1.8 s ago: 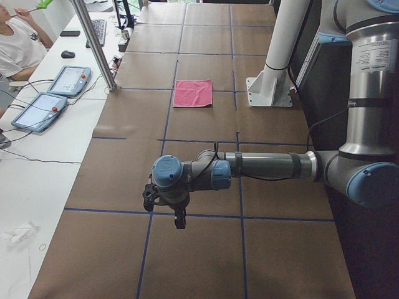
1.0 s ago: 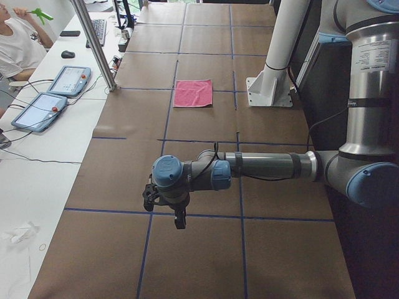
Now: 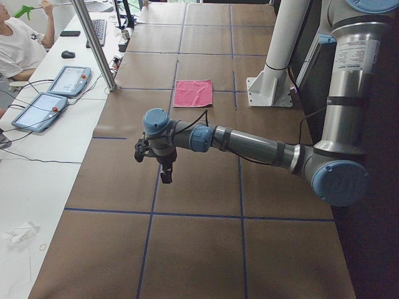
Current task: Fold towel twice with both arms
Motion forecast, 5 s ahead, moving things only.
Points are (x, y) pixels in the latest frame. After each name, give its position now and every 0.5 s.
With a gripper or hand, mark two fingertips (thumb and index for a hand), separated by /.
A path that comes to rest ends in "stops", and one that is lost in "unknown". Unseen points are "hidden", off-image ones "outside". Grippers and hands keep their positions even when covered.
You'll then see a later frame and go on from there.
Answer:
green-tipped reacher stick: (44, 7) (44, 5) (44, 3) (42, 6) (39, 13) (36, 20) (36, 20) (36, 19) (35, 17) stops
human hand: (42, 6)/(42, 2) (39, 5)/(37, 2) (35, 4)/(33, 1) (33, 5)/(30, 2) (31, 6)/(29, 3) (29, 7)/(27, 4) (28, 9)/(26, 6) (28, 8)/(26, 5) (29, 7)/(28, 3) (31, 6)/(29, 1) (32, 6)/(31, 1)
robot's left gripper: (170, 187)/(173, 168) (178, 140)/(179, 124) (193, 110)/(191, 98) (208, 106)/(204, 96) (210, 108)/(206, 99) (210, 108)/(207, 101) (209, 107)/(208, 104) (209, 105)/(209, 105) stops
robot's right gripper: (201, 2)/outside (196, 2)/outside (190, 11)/(189, 8) (185, 21)/(187, 18) (184, 29)/(188, 26) (185, 31)/(188, 28) (185, 32)/(189, 29) (188, 42)/(192, 39) (196, 61)/(201, 56) (204, 76)/(208, 70) (207, 82)/(211, 77)

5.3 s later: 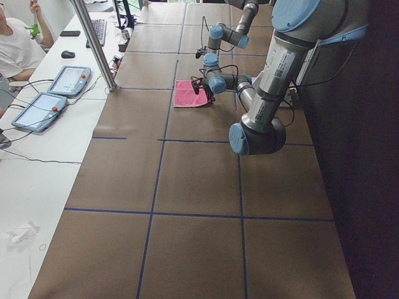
pink and grey towel: (193, 93) (193, 93) (193, 93) (191, 93) (189, 92) (186, 92) (184, 92) stops
green-tipped reacher stick: (35, 15) (35, 14) (35, 14) (37, 13) (40, 12) (43, 11) (46, 9) (44, 6) stops
human hand: (32, 6)/(32, 1) (34, 5)/(33, 1) (35, 5)/(34, 1) (37, 5)/(36, 1) (42, 5)/(41, 1) (48, 5)/(48, 1) (52, 5)/(53, 1) (50, 5)/(52, 1) (48, 4)/(50, 1) (45, 5)/(46, 1) (42, 5)/(42, 1)
robot's left gripper: (209, 104)/(209, 103) (209, 103)/(209, 103) (209, 103)/(209, 103) (209, 103)/(209, 103) (201, 101)/(201, 101) (195, 98)/(195, 98) (188, 100)/(188, 100) (180, 101)/(180, 101) (173, 105)/(169, 99) (175, 107)/(170, 96) (187, 105)/(181, 96)
robot's right gripper: (208, 83)/(211, 79) (209, 83)/(210, 81) (210, 83)/(211, 81) (210, 81)/(210, 81) (204, 77)/(204, 77) (197, 75)/(197, 75) (188, 75)/(188, 75) (180, 76)/(180, 76) (171, 78)/(174, 75) (162, 72)/(170, 67) (160, 61)/(167, 56)

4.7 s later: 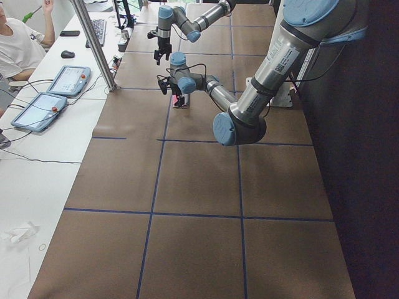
pink and grey towel: (181, 93) (181, 93) (181, 93) (181, 93) (181, 93) (181, 93) (180, 91) (179, 87) (178, 84) stops
human hand: (44, 6)/(45, 1) (41, 5)/(41, 1) (39, 4)/(39, 0) stops
robot's left gripper: (179, 107)/(173, 96) (191, 105)/(185, 97) (192, 107)/(187, 101) (189, 108)/(185, 103) (188, 109)/(185, 105) (187, 106)/(186, 105) (182, 99)/(182, 99) (179, 86)/(179, 85) (179, 75)/(179, 75) (181, 74)/(181, 73) (182, 73)/(178, 66)
robot's right gripper: (161, 68)/(169, 64) (161, 57)/(168, 52) (163, 50)/(170, 44) (165, 46)/(172, 41) (166, 45)/(172, 40) (167, 45)/(173, 39) (168, 41)/(173, 36) (171, 34)/(176, 30) (175, 30)/(180, 26) (182, 27)/(185, 23) (184, 26)/(187, 21)

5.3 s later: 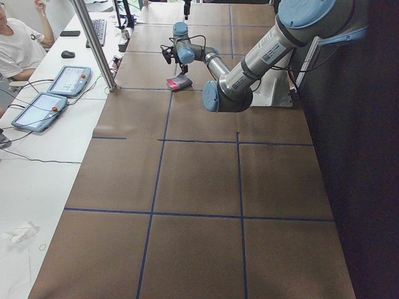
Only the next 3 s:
green-tipped reacher stick: (41, 14) (38, 15) (35, 16) (34, 16) (33, 17) (37, 14) (45, 9)
human hand: (36, 6)/(34, 1) (33, 10)/(32, 5) (31, 14)/(30, 9) (29, 13)/(28, 9) (28, 12)/(26, 8) (31, 9)/(30, 5) (37, 5)/(36, 1)
robot's left gripper: (183, 74)/(177, 63) (185, 88)/(181, 76) (181, 124)/(179, 109) (178, 183)/(179, 163) (185, 227)/(185, 203) (182, 225)/(184, 201) (181, 223)/(183, 200)
robot's right gripper: (187, 23)/(189, 18) (193, 14)/(193, 9) (201, 7)/(200, 2) (204, 6)/(203, 1) (207, 4)/(207, 1) stops

